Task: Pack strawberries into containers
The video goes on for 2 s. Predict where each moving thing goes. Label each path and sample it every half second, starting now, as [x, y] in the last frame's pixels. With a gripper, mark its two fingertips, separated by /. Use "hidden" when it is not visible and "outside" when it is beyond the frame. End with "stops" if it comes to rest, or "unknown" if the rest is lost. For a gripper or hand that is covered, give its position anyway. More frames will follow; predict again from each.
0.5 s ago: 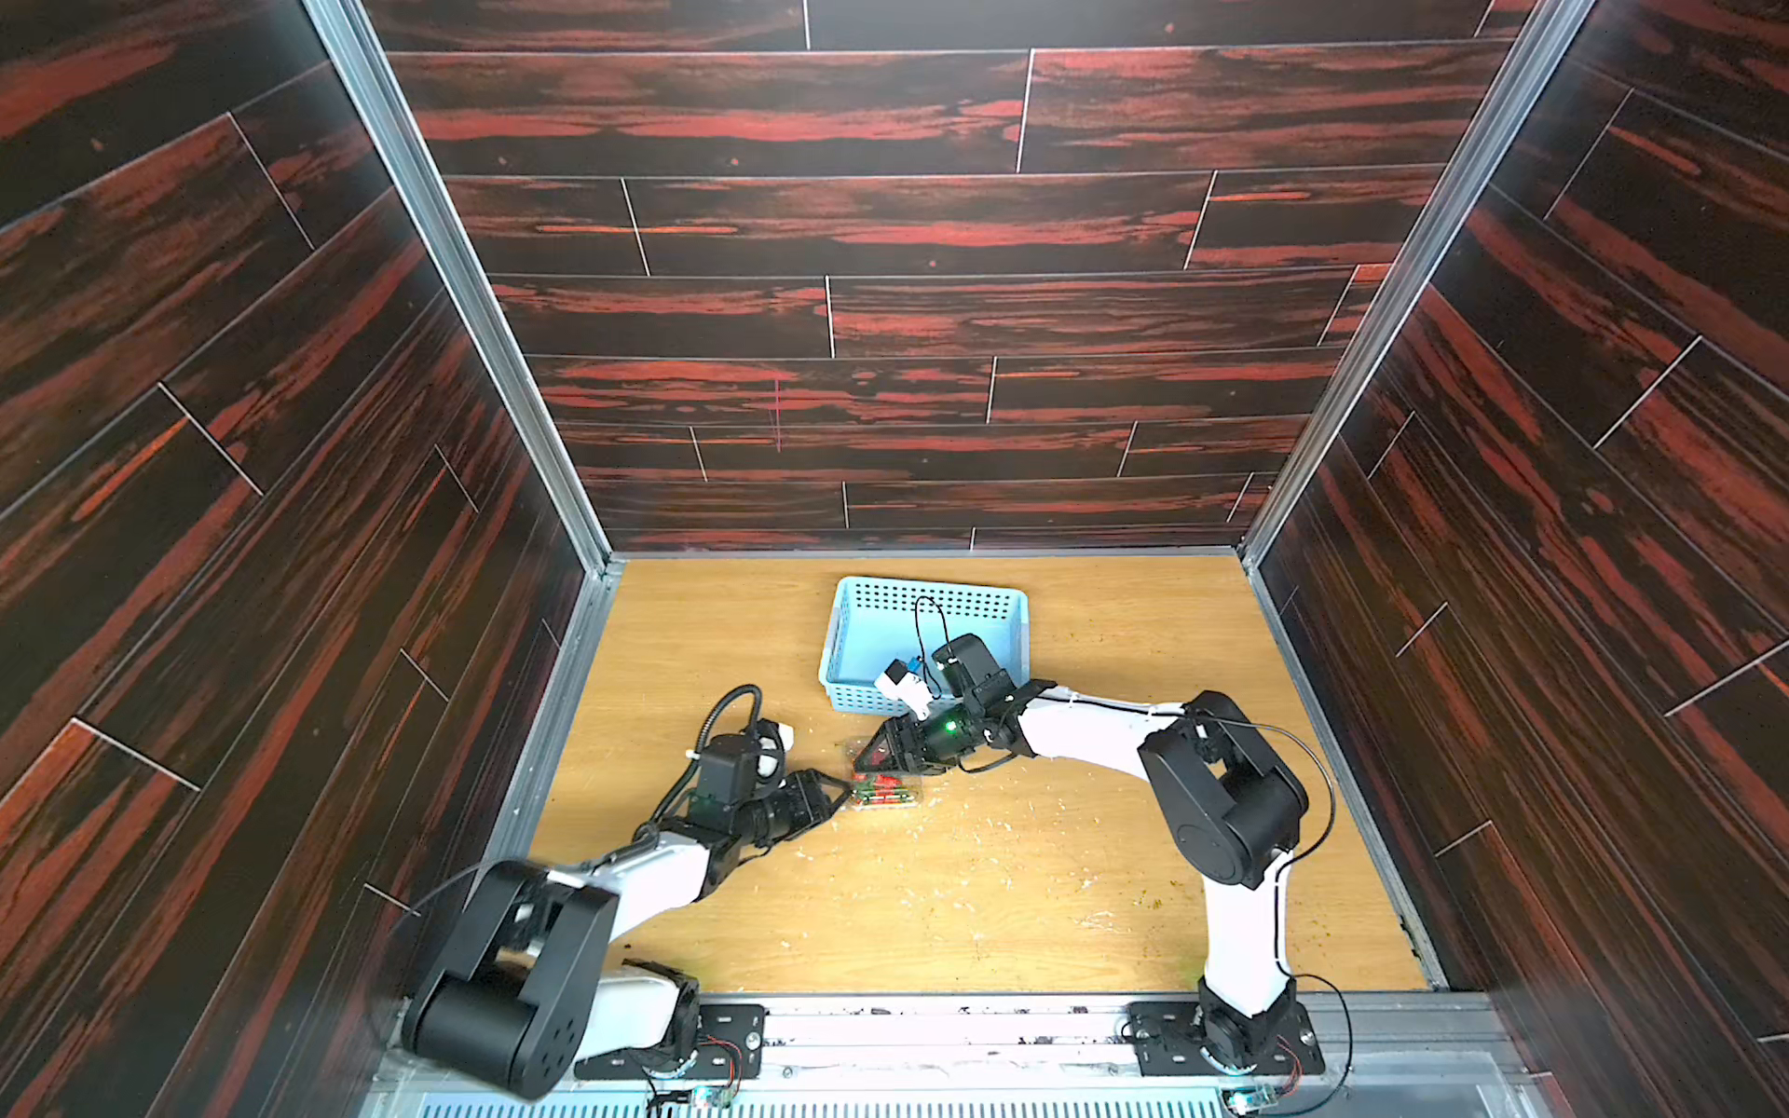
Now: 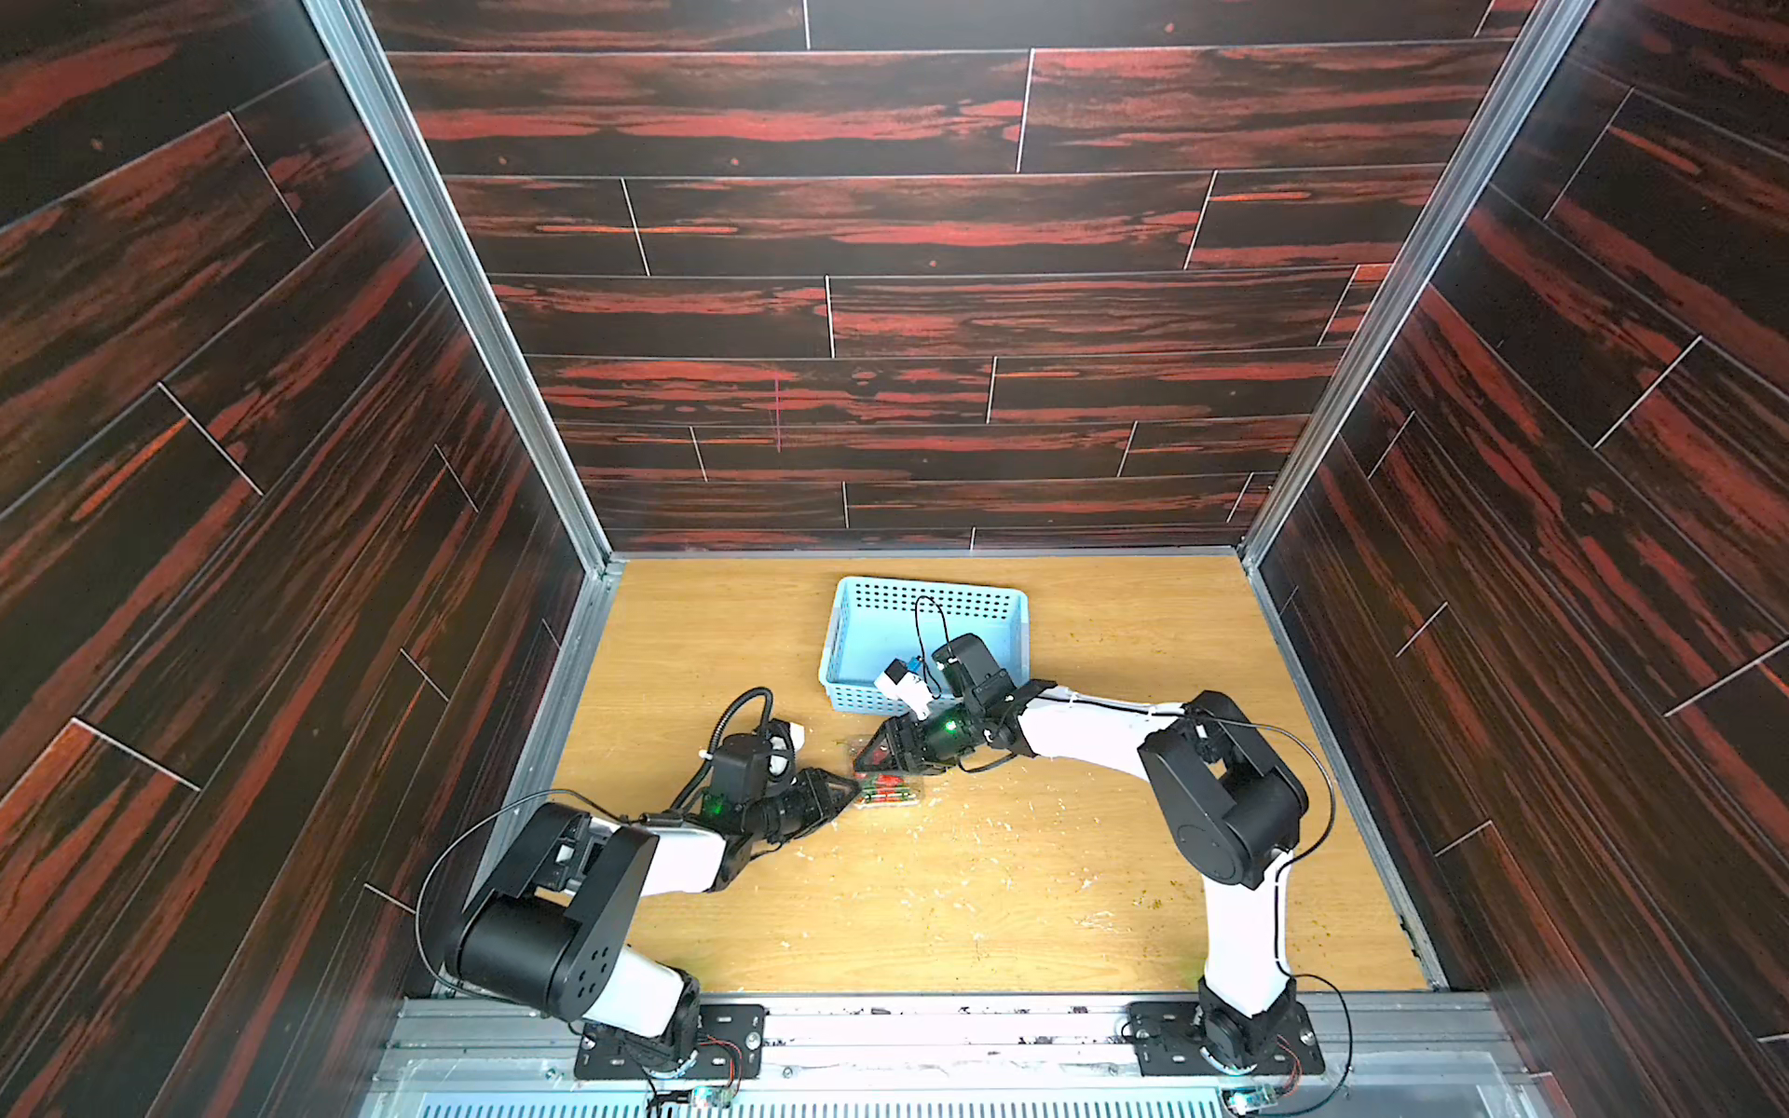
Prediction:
robot's left gripper: [847, 797]/[858, 789] [857, 790]/[860, 788] [830, 768]/[851, 759] [693, 729]/[743, 704] [604, 735]/[663, 700]
robot's right gripper: [856, 767]/[879, 770] [856, 768]/[879, 770] [857, 765]/[884, 766] [978, 699]/[1029, 691] [1195, 718]/[1264, 749]

